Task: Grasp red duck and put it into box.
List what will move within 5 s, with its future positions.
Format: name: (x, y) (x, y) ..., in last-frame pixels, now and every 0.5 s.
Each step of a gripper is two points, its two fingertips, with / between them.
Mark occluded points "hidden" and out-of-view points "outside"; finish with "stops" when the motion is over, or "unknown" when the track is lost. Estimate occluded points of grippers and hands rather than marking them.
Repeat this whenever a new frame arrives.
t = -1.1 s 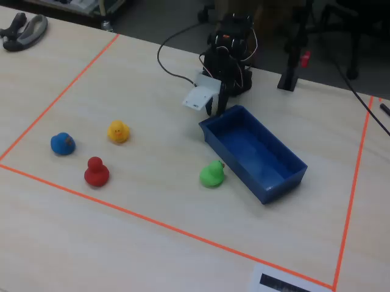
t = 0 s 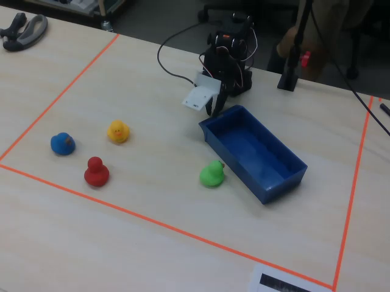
red rubber duck: (97, 173) (97, 173) (97, 173) (97, 173) (97, 173) (97, 173) (97, 173) (97, 173) (97, 173) (97, 170) (96, 164)
gripper: (211, 116)/(211, 116) (176, 87)/(187, 92) (114, 74)/(129, 86) (78, 87)/(94, 103) (86, 131)/(104, 147) (77, 147)/(96, 163) (73, 150)/(90, 167) (76, 163)/(93, 179) (80, 169)/(96, 186) (84, 171)/(96, 183) (90, 167)/(92, 170)

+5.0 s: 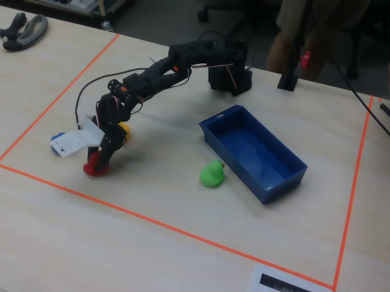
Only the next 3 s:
red rubber duck: (96, 164) (91, 119) (202, 93) (268, 111) (258, 137) (237, 143) (235, 143)
gripper: (90, 167)/(92, 170) (85, 122)/(88, 125) (196, 98)/(199, 99) (263, 118)/(268, 119) (253, 139)/(270, 142) (217, 106)/(218, 107) (210, 114)/(210, 114)

